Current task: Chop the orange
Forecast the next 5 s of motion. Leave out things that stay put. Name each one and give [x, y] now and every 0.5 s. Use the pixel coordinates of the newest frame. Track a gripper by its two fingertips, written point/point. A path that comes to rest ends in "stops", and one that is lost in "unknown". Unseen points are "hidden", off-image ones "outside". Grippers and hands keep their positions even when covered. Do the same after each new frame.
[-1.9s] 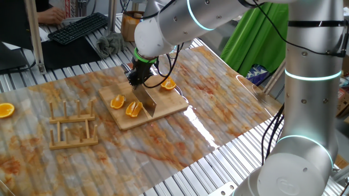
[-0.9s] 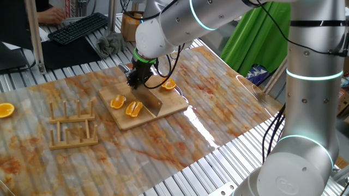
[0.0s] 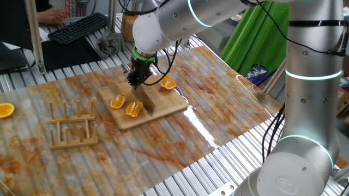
steel cleaver: [143, 97] [143, 97] [142, 97] [141, 96] [139, 95] [137, 94] [137, 92] [135, 92] [134, 97] stops
gripper: [133, 88]/[134, 88] [133, 88]/[134, 88] [133, 88]/[133, 88] [132, 86]/[132, 86] [131, 86]/[131, 86] [128, 84]/[128, 84] [128, 81]/[128, 81] [127, 83]/[128, 83] [128, 88]/[128, 88] stops

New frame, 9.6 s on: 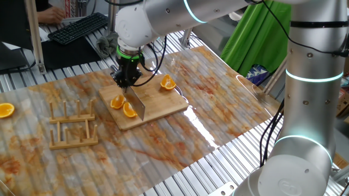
steel cleaver: [134, 100] [135, 104] [136, 107] [137, 111] [136, 112] [136, 112] [135, 113] [135, 109] [135, 104] [134, 101] [135, 100]
gripper: [124, 91]/[124, 91] [125, 93]/[126, 93] [127, 95]/[127, 95] [127, 99]/[128, 99] [126, 100]/[126, 100] [127, 101]/[127, 101] [126, 101]/[127, 101] [126, 99]/[126, 99] [127, 93]/[127, 93] [127, 88]/[127, 88] [127, 88]/[127, 88]

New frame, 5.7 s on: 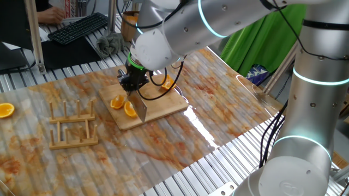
steel cleaver: [137, 103] [137, 103] [139, 106] [140, 108] [140, 109] [139, 110] [139, 111] [140, 111] [140, 115] stops
gripper: [128, 93]/[128, 93] [129, 94]/[129, 94] [129, 98]/[130, 98] [129, 100]/[130, 100] [129, 103]/[129, 103] stops

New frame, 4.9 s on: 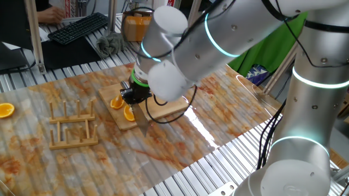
steel cleaver: [139, 117] [137, 113] [136, 109] [134, 108] [133, 106] [132, 102] [131, 97] [132, 93] [134, 90] [137, 90] [139, 89]
gripper: [130, 105]/[130, 105] [128, 98]/[128, 98] [127, 96]/[127, 95] [125, 94]/[126, 94] [125, 93]/[125, 93] [124, 90]/[124, 90] [123, 88]/[123, 88] [123, 85]/[123, 85] [125, 83]/[125, 83] [128, 82]/[128, 82] [129, 83]/[130, 83]

